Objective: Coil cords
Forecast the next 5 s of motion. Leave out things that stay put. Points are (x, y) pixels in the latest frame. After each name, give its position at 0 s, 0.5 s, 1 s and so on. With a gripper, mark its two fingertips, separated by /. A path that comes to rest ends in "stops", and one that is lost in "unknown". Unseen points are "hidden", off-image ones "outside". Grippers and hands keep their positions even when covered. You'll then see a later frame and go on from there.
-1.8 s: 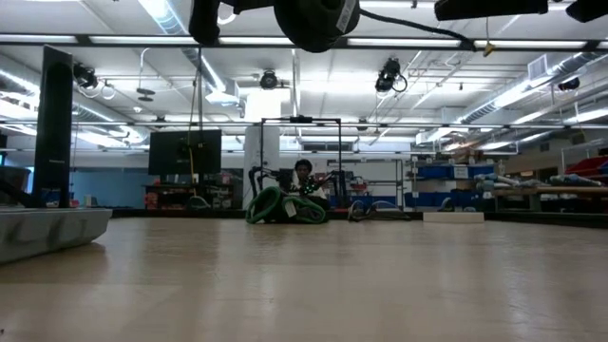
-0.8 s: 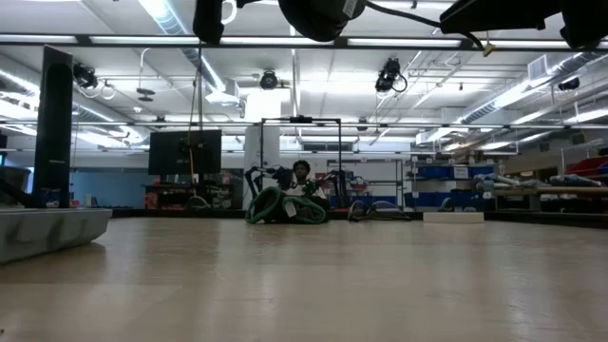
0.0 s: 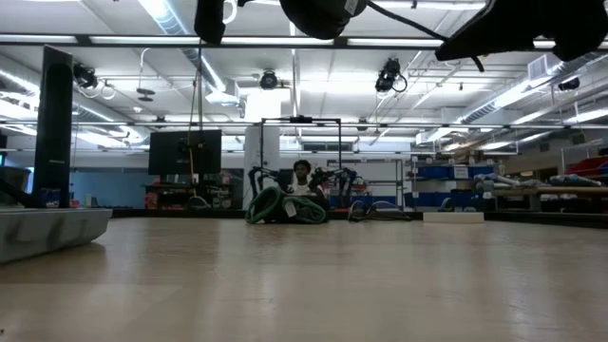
round black spool: (323, 1) (334, 0) hidden (375, 0) (371, 0) (370, 0) (370, 1) (371, 7) (367, 19) (359, 18) (358, 9)
black cord: (375, 13) (404, 40) (392, 33) (398, 21) (382, 8) (373, 2) (371, 3) (370, 9) (365, 20) (357, 19) (357, 12)
robot's right gripper: (438, 54)/(438, 54) (438, 88)/(438, 88) (389, 59)/(389, 59) (368, 19)/(368, 20) outside outside outside outside outside outside outside

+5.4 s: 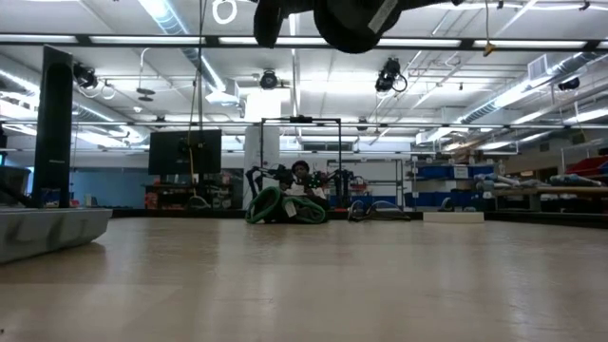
round black spool: (357, 11) (358, 0) (358, 1) (358, 1) (358, 0) (359, 0) (360, 0) (364, 0) (362, 0) (369, 0) (371, 0)
black cord: (359, 14) (420, 28) (410, 39) (406, 45) (412, 43) (417, 41) (420, 41) (427, 37) (432, 35) (390, 19) (376, 6)
robot's right gripper: (391, 5)/(390, 8) (400, 21)/(400, 21) (434, 54)/(433, 56) (471, 70)/(468, 74) (530, 73)/(512, 84) (539, 83)/(520, 91) (527, 90)/(510, 95) (510, 97)/(502, 99) (490, 87)/(490, 88) (398, 57)/(398, 57) outside

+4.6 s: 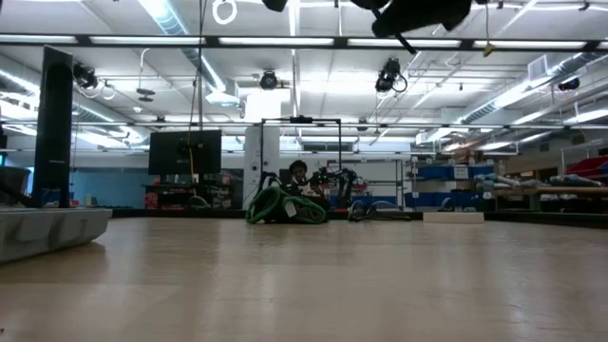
round black spool: (371, 0) (371, 0) (365, 14) (361, 21) (370, 9) (377, 0) hidden (376, 2) stops
black cord: (382, 15) (374, 4) (364, 16) (360, 22) (376, 12) (389, 4) hidden (437, 32) (420, 48) (429, 42) (434, 41)
robot's left gripper: outside outside outside (367, 2)/(367, 2) outside outside outside outside outside outside outside
robot's right gripper: (380, 36)/(380, 36) outside outside outside outside (423, 13)/(422, 13) (417, 8)/(415, 12) (461, 45)/(459, 47) (493, 40)/(488, 45) (580, 95)/(556, 101) (558, 103)/(535, 104)

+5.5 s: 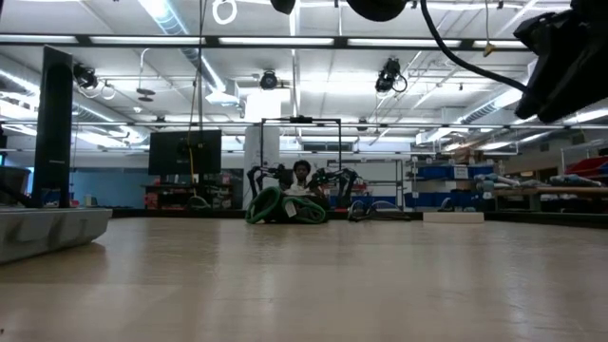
round black spool: (379, 0) (382, 0) hidden (381, 0) (390, 1) (394, 16) (394, 27) (401, 14) (405, 3) (416, 0) (415, 34)
black cord: (438, 39) (440, 39) (431, 42) (406, 20) (395, 5) (393, 18) (393, 27) (400, 16) (413, 8) (427, 3) (420, 33)
robot's left gripper: outside outside outside outside outside outside (400, 14)/(400, 14) outside outside outside (418, 14)/(418, 14)
robot's right gripper: (544, 116)/(522, 114) (534, 130)/(534, 130) (481, 111)/(480, 111) (428, 59)/(428, 59) (389, 5)/(389, 5) outside outside (447, 30)/(447, 30) (441, 77)/(441, 77) (413, 70)/(413, 70) (435, 81)/(435, 81)

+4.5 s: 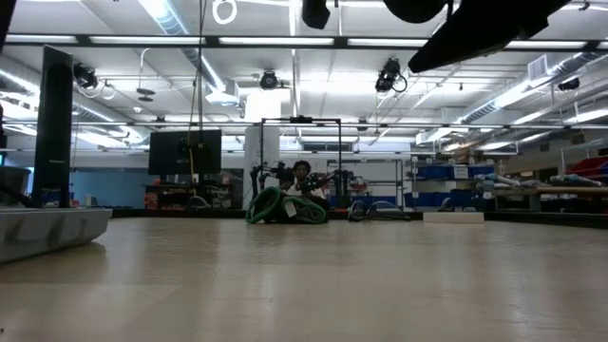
round black spool: (416, 0) (415, 34) (420, 100) (422, 117) (424, 134) (422, 154) (404, 184) (399, 193) (397, 197) stops
black cord: (427, 3) (420, 33) (426, 97) (426, 116) (427, 134) (423, 155) (401, 187) (394, 196) (392, 201) stops
robot's left gripper: outside (418, 14)/(418, 14) (424, 75)/(424, 75) (424, 97)/(424, 97) (421, 95)/(421, 95) (423, 138)/(423, 138) (402, 170)/(402, 170) (393, 190)/(393, 190) (393, 194)/(393, 194) (392, 197)/(392, 197) (397, 196)/(397, 196)
robot's right gripper: (413, 70)/(413, 70) (435, 81)/(435, 81) (445, 142)/(445, 142) (470, 187)/(470, 187) (453, 188)/(453, 188) (466, 203)/(466, 203) (462, 199)/(462, 200) (458, 194)/(458, 195) (467, 186)/(464, 184) (465, 187)/(460, 181) (466, 193)/(460, 186)

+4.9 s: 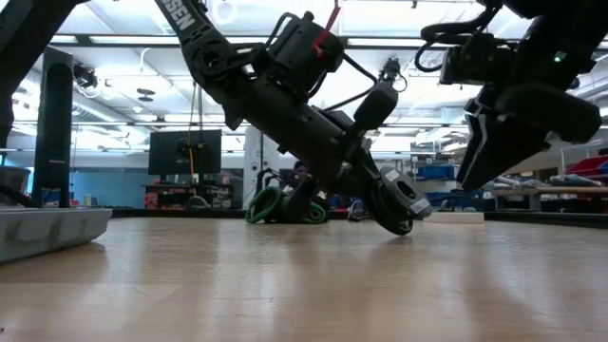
round black spool: (397, 200) (404, 193) (411, 187) (412, 186) (413, 184) (414, 183) (415, 182) (416, 178) stops
black cord: (392, 204) (402, 196) (411, 190) (412, 188) (413, 187) (414, 186) (415, 185) (416, 181) stops
robot's left gripper: (396, 198)/(396, 198) (407, 182)/(408, 182) (407, 183)/(407, 183) (408, 182)/(408, 182) (409, 180)/(409, 180) (410, 178)/(410, 178) (410, 178)/(410, 178) (413, 174)/(413, 174) (413, 174)/(413, 174) (416, 168)/(416, 168) (407, 174)/(407, 174)
robot's right gripper: (465, 189)/(459, 183) (465, 206)/(461, 200) (465, 205)/(465, 205) (492, 200)/(483, 198) (488, 155)/(474, 156) (473, 168)/(463, 168) (468, 174)/(463, 173) (468, 174)/(465, 174) (466, 177)/(461, 176) (472, 178)/(472, 178) (476, 186)/(476, 186)

